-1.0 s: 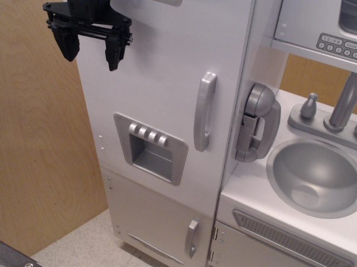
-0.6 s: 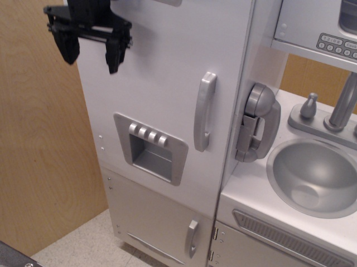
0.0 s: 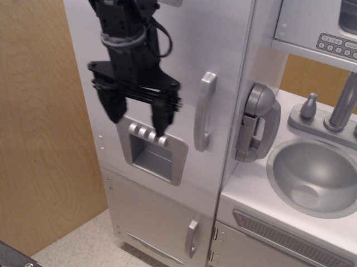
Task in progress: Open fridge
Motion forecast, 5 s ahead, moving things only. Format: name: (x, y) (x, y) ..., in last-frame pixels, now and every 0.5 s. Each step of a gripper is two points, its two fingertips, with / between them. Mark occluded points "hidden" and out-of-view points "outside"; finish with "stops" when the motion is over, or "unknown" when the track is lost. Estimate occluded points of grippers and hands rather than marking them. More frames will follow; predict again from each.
white fridge door with ice dispenser: (161, 93) (161, 93) (161, 93) (160, 94) (157, 96) (136, 105) (132, 107) (139, 103) (139, 103) (134, 105) (106, 114)
black robot gripper: (115, 123)/(160, 136) (162, 126)/(205, 141) (183, 103)/(225, 115) (190, 108)/(212, 115) (182, 116)/(197, 122) (132, 140)/(152, 149) (125, 169)/(167, 190) (183, 172)/(227, 194) (239, 156)/(285, 174) (215, 146)/(259, 166) (166, 156)/(210, 176)

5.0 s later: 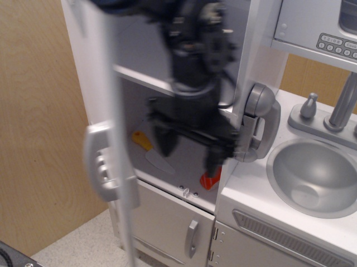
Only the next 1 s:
white fridge door with ice dispenser: (106, 114) (47, 123) (36, 125)
black robot gripper: (166, 156)/(210, 176) (111, 178)/(154, 201) (86, 142)/(126, 156)

